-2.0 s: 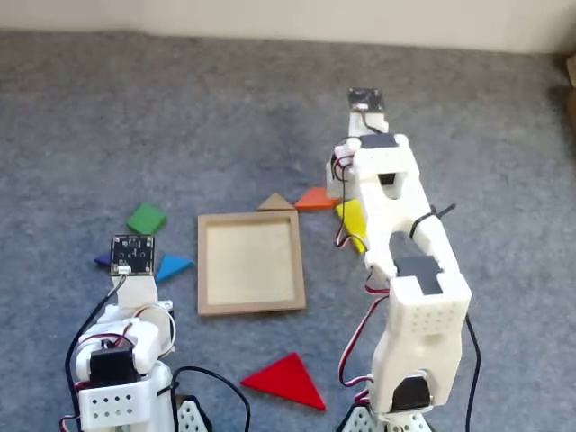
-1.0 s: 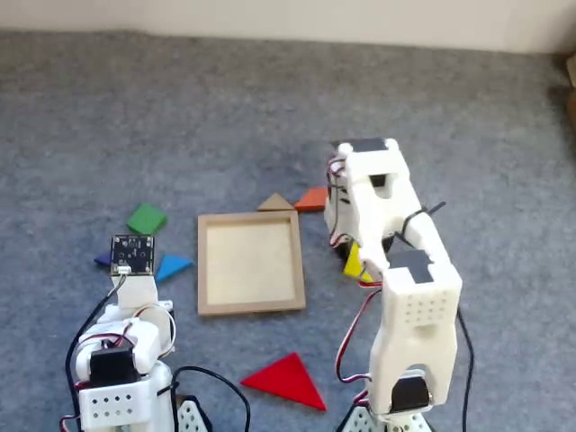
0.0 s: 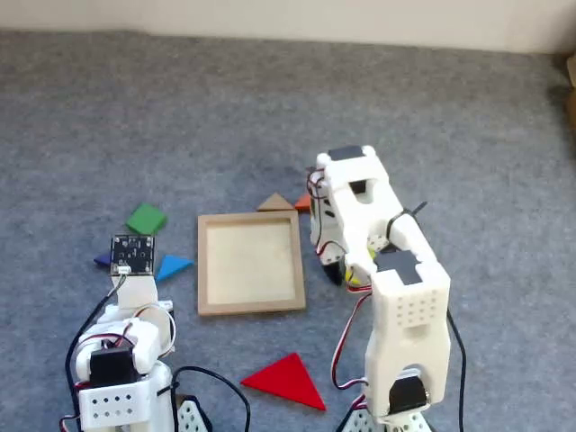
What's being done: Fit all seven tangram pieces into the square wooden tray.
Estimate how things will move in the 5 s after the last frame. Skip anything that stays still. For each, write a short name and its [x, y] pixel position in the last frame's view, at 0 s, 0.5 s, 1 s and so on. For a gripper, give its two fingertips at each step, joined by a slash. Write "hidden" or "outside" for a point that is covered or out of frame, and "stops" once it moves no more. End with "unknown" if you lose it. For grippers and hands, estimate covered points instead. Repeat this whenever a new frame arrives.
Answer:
yellow triangle: [365, 263] [366, 263] [366, 264] [353, 264] [320, 260] [287, 256] [281, 254] [280, 252] [279, 254] [275, 259] [273, 264]
right gripper: [339, 284]/[384, 270] [343, 283]/[384, 270] [345, 284]/[380, 273] [332, 283]/[361, 272] [295, 274]/[326, 259] [258, 265]/[291, 247] [254, 256]/[291, 245] [252, 250]/[292, 237] [261, 253]/[299, 239] [277, 262]/[310, 248] [290, 278]/[319, 263]

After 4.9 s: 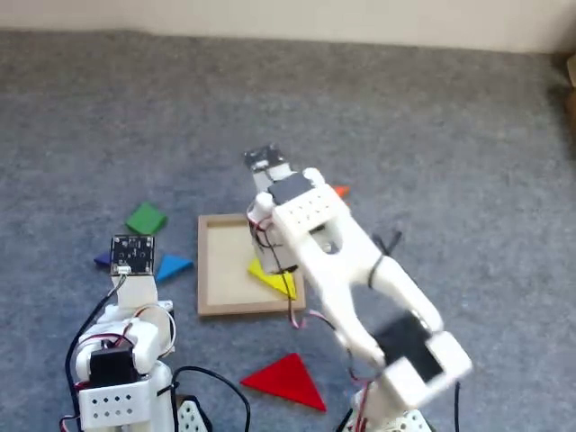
red triangle: [287, 382] [284, 382] [281, 383] [278, 379] [276, 359] [280, 352] [279, 351] [290, 342] [317, 328] [334, 324] [336, 324]
right gripper: [290, 269]/[320, 255] [289, 313]/[315, 295] [289, 357]/[310, 334] [289, 388]/[308, 362] [299, 366]/[321, 341] [323, 344]/[347, 322] [296, 356]/[320, 331] [288, 350]/[314, 326] [310, 327]/[339, 309] [319, 330]/[348, 311] [313, 347]/[337, 320]

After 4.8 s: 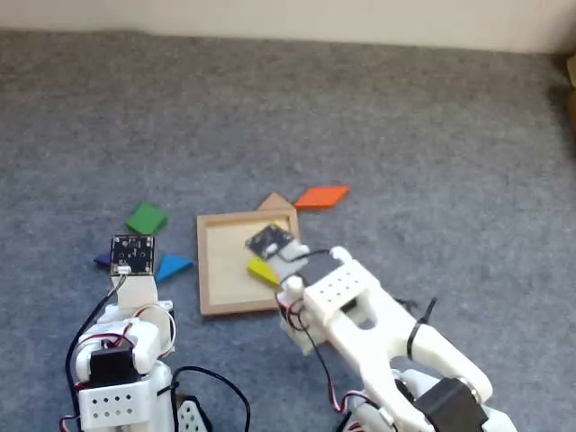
red triangle: [336, 324] [335, 325] [335, 325] [334, 326] [332, 327] [330, 327] [331, 321] [324, 306] [280, 286] [245, 271] [247, 275]
right gripper: [312, 347]/[337, 320] [314, 349]/[338, 320] [316, 351]/[339, 320] [317, 352]/[339, 319] [318, 349]/[339, 318] [321, 345]/[339, 317] [323, 337]/[341, 312] [318, 323]/[335, 299] [281, 303]/[293, 276] [252, 288]/[261, 258] [258, 291]/[268, 262]

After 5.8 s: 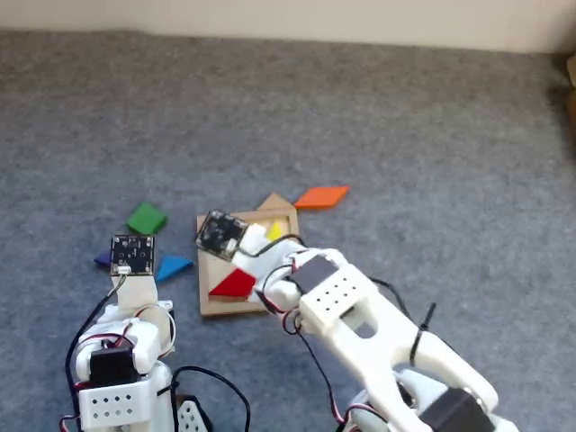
yellow triangle: [274, 260] [275, 259] [275, 258] [275, 258] [275, 257] [278, 256] [283, 255] [286, 258] stops
square wooden tray: [250, 262] [250, 262] [250, 262] [250, 262] [250, 262] [256, 260] [261, 260] stops
right gripper: [267, 296]/[280, 268] [261, 292]/[276, 266] [258, 303]/[269, 275] [276, 275]/[291, 253] [275, 270]/[290, 249] [294, 257]/[308, 239] [294, 239]/[309, 227] [290, 249]/[304, 235] [295, 246]/[307, 232] [310, 221]/[328, 210] [317, 206]/[341, 200]

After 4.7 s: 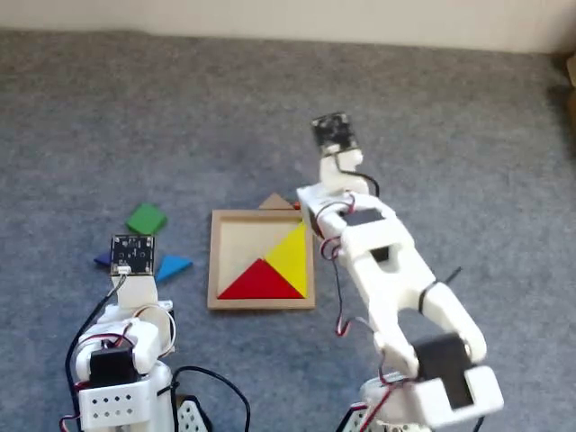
red triangle: [259, 283] [259, 283] [254, 288] [250, 292] stops
orange parallelogram: [320, 198] [318, 204] [318, 221] [320, 233] [320, 234] [320, 234] [320, 235] [327, 235] [338, 234] [332, 232] [313, 229]
right gripper: [317, 207]/[338, 199] [317, 206]/[343, 201] [324, 217]/[351, 211] [318, 225]/[347, 217] [307, 225]/[340, 217] [303, 227]/[338, 218] [301, 229]/[337, 220] [311, 236]/[344, 225] [324, 238]/[351, 228] [319, 237]/[343, 227] [301, 236]/[324, 224]

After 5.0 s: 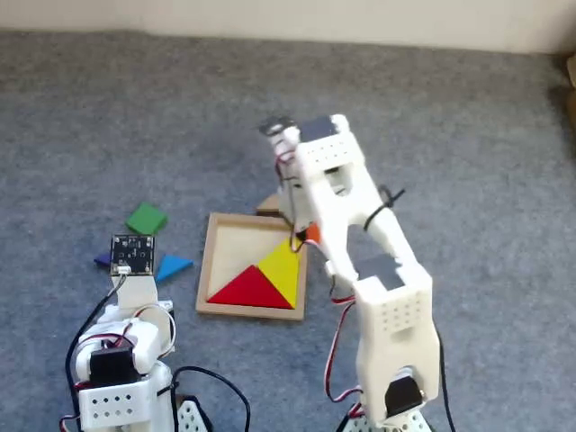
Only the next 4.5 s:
orange parallelogram: [316, 229] [273, 231] [254, 239] [251, 241] [254, 239] [266, 235] stops
right gripper: [303, 236]/[327, 224] [264, 241]/[281, 224] [252, 249]/[264, 229] [250, 250]/[263, 231] [254, 247]/[268, 228] [273, 240]/[288, 221] [283, 237]/[300, 219] [290, 236]/[307, 219] [294, 236]/[311, 219] [298, 236]/[316, 219]

